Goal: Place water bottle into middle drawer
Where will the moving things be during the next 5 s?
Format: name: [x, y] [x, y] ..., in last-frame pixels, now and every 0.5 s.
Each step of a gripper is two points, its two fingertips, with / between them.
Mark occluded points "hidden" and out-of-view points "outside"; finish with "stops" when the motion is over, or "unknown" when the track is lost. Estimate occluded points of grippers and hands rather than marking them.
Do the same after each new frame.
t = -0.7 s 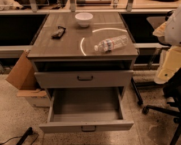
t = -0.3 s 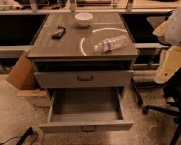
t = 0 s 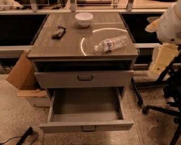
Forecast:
clear plastic water bottle: [112, 44] [112, 44] [112, 44] [112, 44] [112, 44] [112, 44] [112, 44] [113, 47] [115, 48] [114, 60] [109, 70]
robot gripper: [145, 30]/[152, 76] [129, 29]/[136, 69] [122, 28]/[128, 66] [118, 28]/[125, 64] [113, 29]/[121, 61] [110, 33]/[117, 59] [107, 37]/[113, 57] [108, 41]/[111, 53] [109, 42]/[113, 54] [108, 52]/[111, 66] [104, 62]/[107, 76]

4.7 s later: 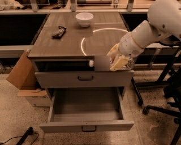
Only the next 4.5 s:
clear plastic water bottle: [113, 64] [108, 73] [102, 83] [97, 92] [92, 99] [87, 106] [84, 108] [83, 107] [81, 107] [83, 109]
robot gripper: [107, 55]/[111, 70] [103, 65]/[105, 79] [98, 75]/[100, 88] [93, 84]/[94, 97] [89, 92]/[89, 104] [84, 99]/[84, 111] [82, 101]/[81, 113] [81, 101]/[80, 112] [80, 101]/[79, 111] [82, 98]/[79, 112]

